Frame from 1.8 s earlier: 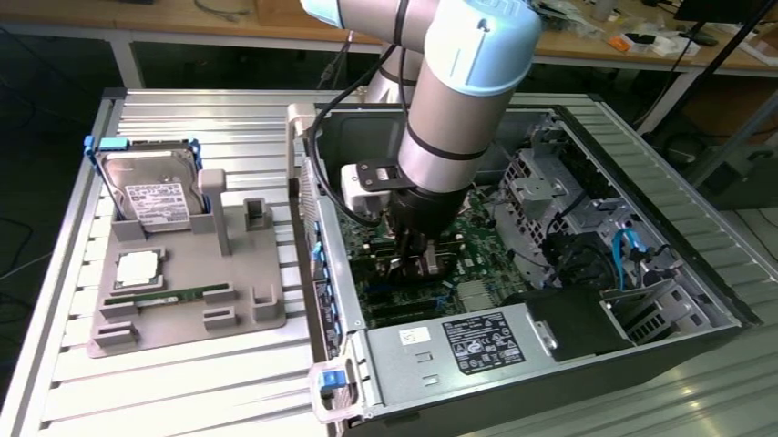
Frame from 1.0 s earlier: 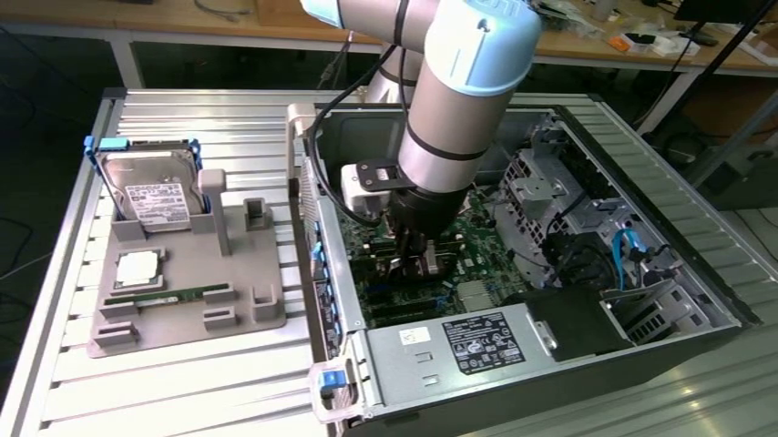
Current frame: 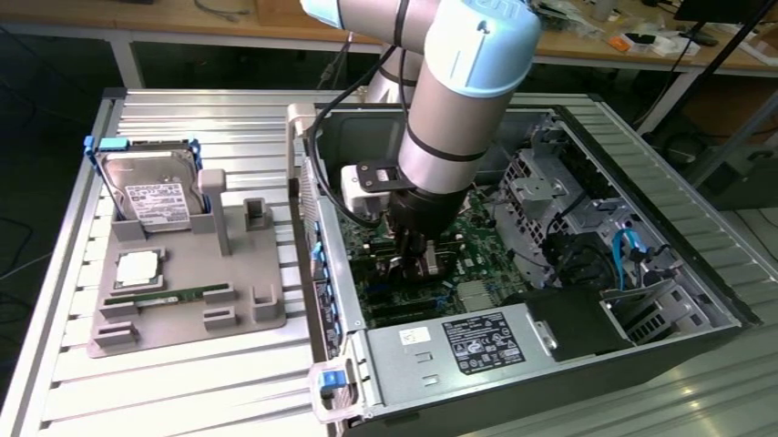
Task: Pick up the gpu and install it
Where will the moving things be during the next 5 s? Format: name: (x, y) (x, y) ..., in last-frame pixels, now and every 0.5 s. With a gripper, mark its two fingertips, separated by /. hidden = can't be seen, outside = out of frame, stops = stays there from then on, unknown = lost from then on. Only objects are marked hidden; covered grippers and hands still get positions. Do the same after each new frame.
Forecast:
black robot gripper: (407, 282)/(406, 276) (407, 282)/(406, 276) (407, 282)/(406, 276) (407, 282)/(406, 276) (408, 283)/(406, 273) (408, 285)/(405, 269) (408, 283)/(405, 267) (408, 282)/(405, 265) (409, 280)/(406, 263) (410, 276)/(406, 259) (411, 273)/(407, 256)

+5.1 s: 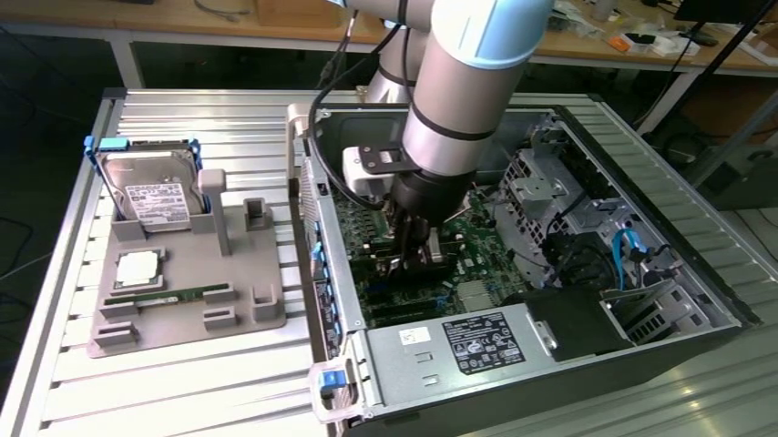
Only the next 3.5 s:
black robot gripper: (411, 272)/(407, 255) (412, 269)/(409, 252) (413, 265)/(410, 248) (414, 262)/(410, 245) stops

